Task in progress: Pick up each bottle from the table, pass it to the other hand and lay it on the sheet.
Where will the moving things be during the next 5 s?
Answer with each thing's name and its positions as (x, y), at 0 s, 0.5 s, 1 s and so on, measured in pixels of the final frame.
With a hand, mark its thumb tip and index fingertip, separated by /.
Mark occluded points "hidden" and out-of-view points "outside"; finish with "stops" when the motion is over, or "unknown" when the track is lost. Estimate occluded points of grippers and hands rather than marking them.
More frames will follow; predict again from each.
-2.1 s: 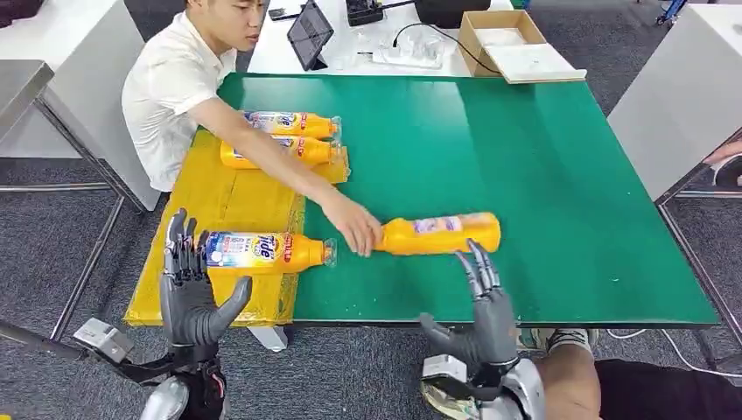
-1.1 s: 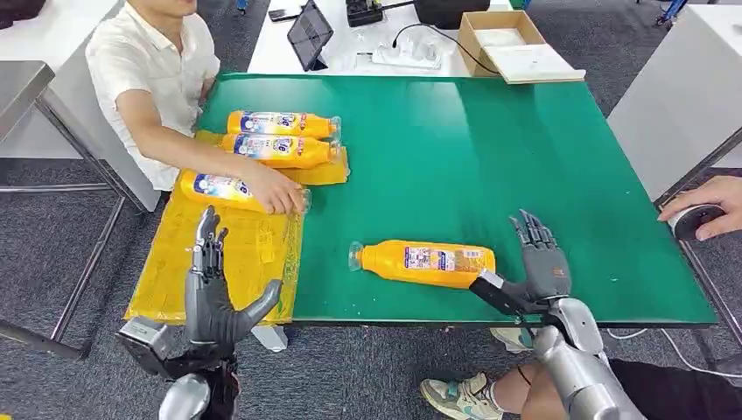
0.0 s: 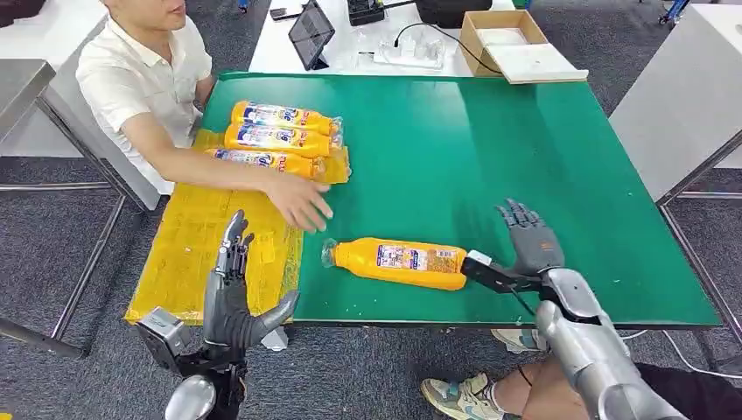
orange detergent bottle: (398, 262) (419, 251) (441, 239) (439, 243) (438, 246) (438, 246) (436, 246) (427, 248) (420, 249) (418, 239) (422, 217)
left robot hand: (296, 294)/(240, 212) (293, 295)/(237, 213) (291, 296)/(233, 213) (293, 294)/(235, 212) (295, 293)/(237, 210) (297, 295)/(242, 210) (298, 295)/(245, 211) (301, 291)/(247, 207) (302, 287)/(248, 204) (288, 290)/(228, 213) (279, 305)/(216, 229)
right robot hand: (474, 261)/(496, 208) (472, 256)/(490, 196) (471, 251)/(485, 183) (460, 253)/(468, 188) (451, 257)/(455, 198) (453, 268)/(458, 222) (455, 266)/(466, 220) (451, 269)/(458, 225) (448, 271)/(452, 229) (443, 270)/(455, 225) (437, 266)/(465, 215)
human hand (seated man) on the left: (329, 188)/(332, 216) (358, 207)/(356, 231) (386, 225)/(380, 246) (329, 232)/(322, 247) (277, 236)/(272, 246) (255, 232)/(253, 243) (256, 232)/(252, 243) (258, 231)/(256, 242) (248, 221)/(250, 233) (222, 184)/(233, 198) (235, 165)/(243, 174)
human hand (bystander) on the right: outside outside outside outside outside (737, 226)/(723, 220) (736, 252)/(702, 235) (726, 262)/(695, 244) (719, 269)/(690, 252) outside outside

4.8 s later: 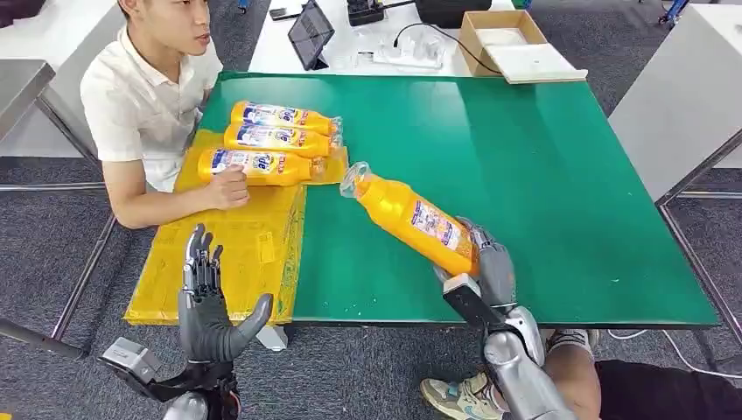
orange detergent bottle: (416, 223) (430, 209) (320, 255) (281, 279) (289, 288) (293, 282) (296, 272) (295, 260) (288, 251) (282, 247) (273, 247)
left robot hand: (269, 297)/(201, 226) (294, 318)/(240, 232) (315, 307)/(276, 220) (318, 304)/(288, 223) (310, 305)/(283, 236) (312, 300)/(290, 236) (316, 294)/(300, 231) (315, 287)/(312, 225) (310, 278)/(321, 220) (307, 268)/(317, 219) (304, 265)/(310, 215)
right robot hand: (437, 268)/(459, 218) (437, 263)/(473, 211) (354, 307)/(369, 242) (318, 330)/(324, 258) (314, 338)/(319, 265) (324, 345)/(327, 272) (337, 350)/(339, 279) (353, 350)/(352, 281) (362, 345)/(360, 275) (355, 343)/(352, 269) (352, 340)/(348, 264)
human hand (seated man) on the left: (238, 168)/(246, 178) (232, 161)/(240, 169) (229, 155)/(238, 162) (231, 161)/(240, 168) (236, 177)/(245, 184) (235, 173)/(245, 180) (234, 164)/(243, 171) (225, 151)/(234, 159) (210, 138)/(220, 147) stops
human hand (bystander) on the right: outside outside outside outside outside outside outside outside outside (678, 398)/(635, 412) (706, 396)/(662, 408)

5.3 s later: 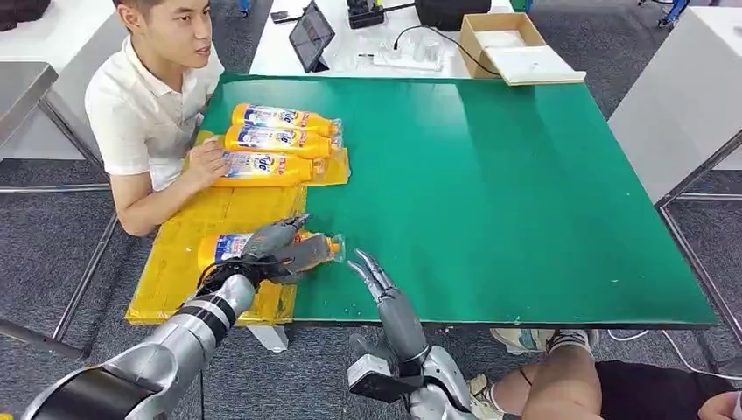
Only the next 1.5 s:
left robot hand: (308, 269)/(308, 216) (307, 270)/(292, 210) (307, 270)/(276, 204) (306, 270)/(267, 201)
right robot hand: (354, 338)/(349, 262) (357, 335)/(372, 260) (360, 331)/(394, 258) (362, 329)/(408, 256)
human hand (seated man) on the left: (215, 140)/(224, 150) (224, 104)/(234, 111) (234, 68)/(244, 73) (240, 46)/(250, 50)

